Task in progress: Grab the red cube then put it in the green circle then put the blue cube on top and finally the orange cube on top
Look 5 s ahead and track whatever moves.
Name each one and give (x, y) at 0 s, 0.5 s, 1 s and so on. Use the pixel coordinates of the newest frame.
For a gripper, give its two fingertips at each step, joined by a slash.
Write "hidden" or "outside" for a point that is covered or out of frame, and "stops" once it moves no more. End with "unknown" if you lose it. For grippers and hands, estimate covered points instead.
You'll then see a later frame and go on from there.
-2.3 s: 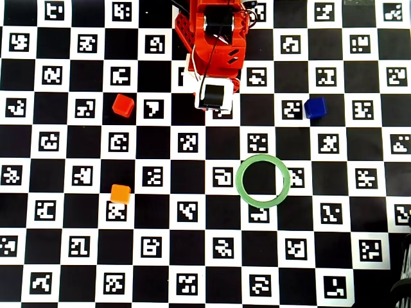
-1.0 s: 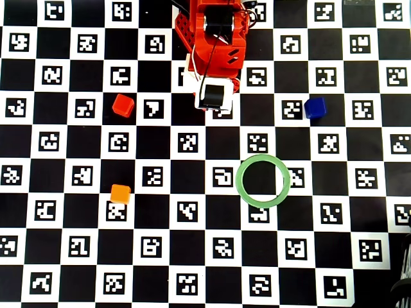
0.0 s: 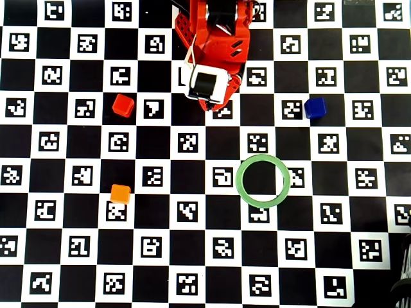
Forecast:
red robot gripper: (207, 110)/(211, 108) (163, 99)/(166, 97) (119, 89)/(121, 85) (123, 91)/(125, 87) (127, 94)/(128, 89) (132, 109)/(131, 91) (129, 129)/(128, 93) (124, 134)/(125, 94) (122, 136)/(124, 97) (117, 138)/(123, 99) (110, 137)/(124, 99)

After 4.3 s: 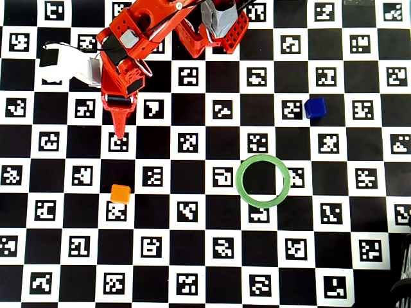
red robot gripper: (120, 139)/(123, 99) (113, 138)/(124, 99) (110, 136)/(124, 99) (114, 128)/(125, 99) (117, 120)/(125, 100) (120, 123)/(128, 103) (137, 137)/(143, 115) (164, 150)/(168, 128) (232, 163)/(232, 142) (278, 189)/(275, 168) (285, 201)/(283, 182)

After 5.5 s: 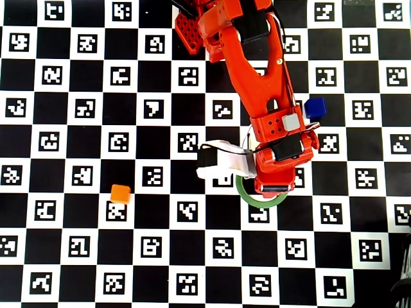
red robot gripper: (268, 196)/(266, 178) (268, 197)/(267, 177) (266, 195)/(265, 175) (266, 194)/(265, 174) (267, 195)/(265, 174) (268, 196)/(266, 173) (269, 204)/(266, 173) (268, 213)/(265, 171) (245, 197)/(246, 155) (217, 176)/(221, 135) (225, 162)/(228, 121)

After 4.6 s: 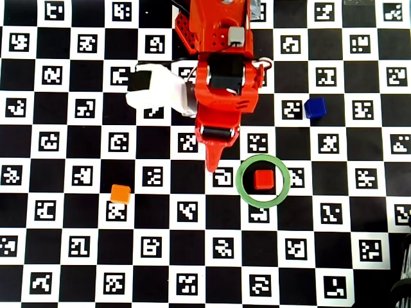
red robot gripper: (211, 171)/(216, 132) (228, 159)/(231, 118) (253, 146)/(253, 105) (308, 134)/(303, 98) (332, 126)/(328, 87) (330, 124)/(327, 85) (324, 135)/(319, 96) (320, 140)/(314, 100) (322, 139)/(313, 101) (323, 136)/(313, 100) (323, 130)/(314, 101)

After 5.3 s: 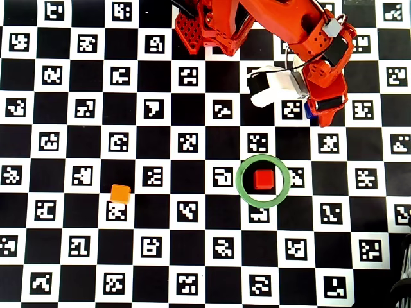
blue cube: (315, 108) (316, 110) (308, 114) (281, 132) (277, 153) (281, 171) (270, 177) stops
red robot gripper: (323, 126)/(315, 101) (322, 123)/(315, 102) (316, 128)/(309, 107) (288, 150)/(284, 126) (284, 171)/(283, 147) (287, 188)/(285, 165) (274, 193)/(273, 170) (276, 194)/(273, 171) (274, 194)/(271, 171) stops

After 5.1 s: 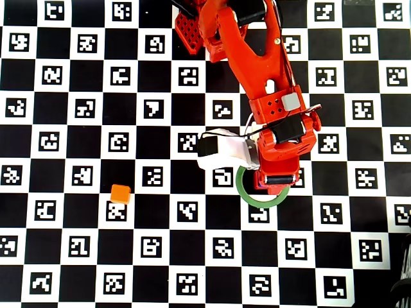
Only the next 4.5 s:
red robot gripper: (272, 193)/(270, 170) (272, 193)/(270, 170) (272, 195)/(269, 170) (271, 200)/(269, 167) (274, 204)/(271, 162) (253, 203)/(251, 151) (195, 206)/(199, 150) (154, 211)/(160, 161) (127, 215)/(134, 169) (121, 216)/(128, 174)

